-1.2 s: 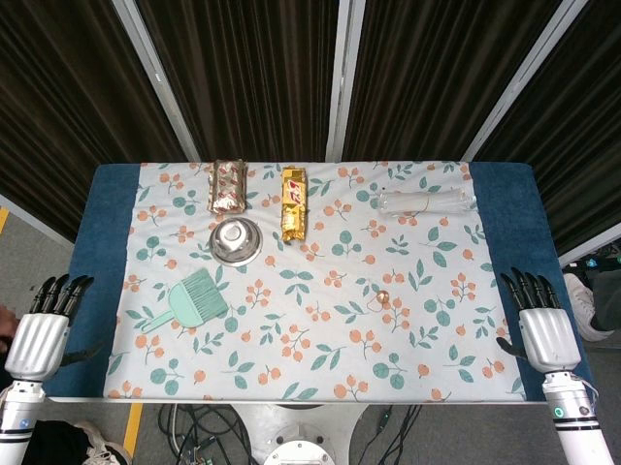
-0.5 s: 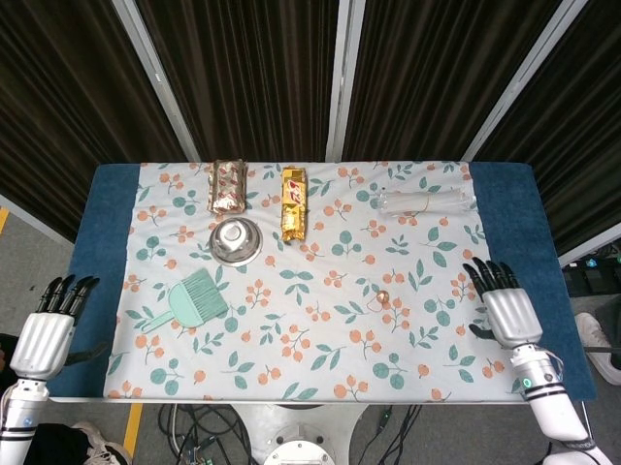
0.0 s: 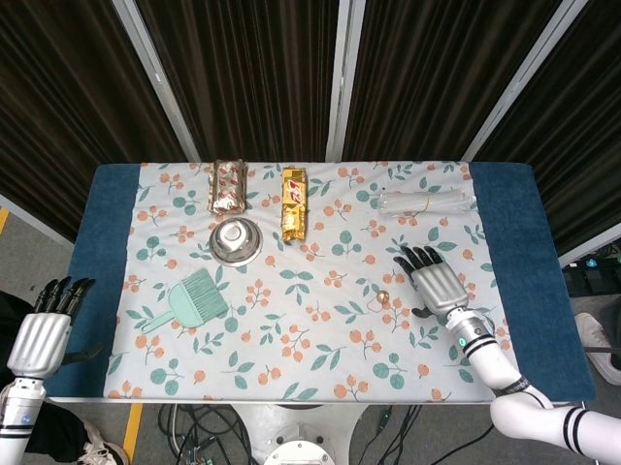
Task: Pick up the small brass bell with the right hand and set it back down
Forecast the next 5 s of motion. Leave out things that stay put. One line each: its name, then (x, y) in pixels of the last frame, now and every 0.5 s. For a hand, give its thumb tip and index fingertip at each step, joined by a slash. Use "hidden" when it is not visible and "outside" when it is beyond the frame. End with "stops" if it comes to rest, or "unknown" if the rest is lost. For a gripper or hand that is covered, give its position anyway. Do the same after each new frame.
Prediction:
small brass bell: (382, 296) (382, 296) (382, 296) (382, 296) (382, 296) (382, 296) (381, 295) (379, 289) hidden hidden (400, 272)
right robot hand: (412, 310)/(394, 258) (393, 303)/(381, 273) (385, 298)/(378, 281) (385, 296)/(381, 286) (385, 295)/(382, 290) (384, 294)/(382, 290) (384, 293)/(381, 289) (383, 286)/(381, 282) (392, 276)/(390, 272) (404, 268)/(401, 264) (406, 270)/(403, 266)

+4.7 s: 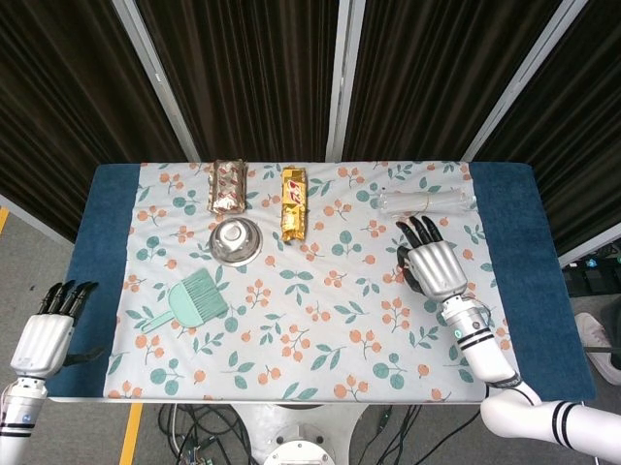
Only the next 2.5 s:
small brass bell: hidden (400, 272) (377, 294) stops
right robot hand: (405, 270)/(402, 266) (408, 269)/(405, 265) (382, 291)/(380, 287) (382, 295)/(378, 289) (394, 304)/(382, 278) (424, 309)/(410, 249)

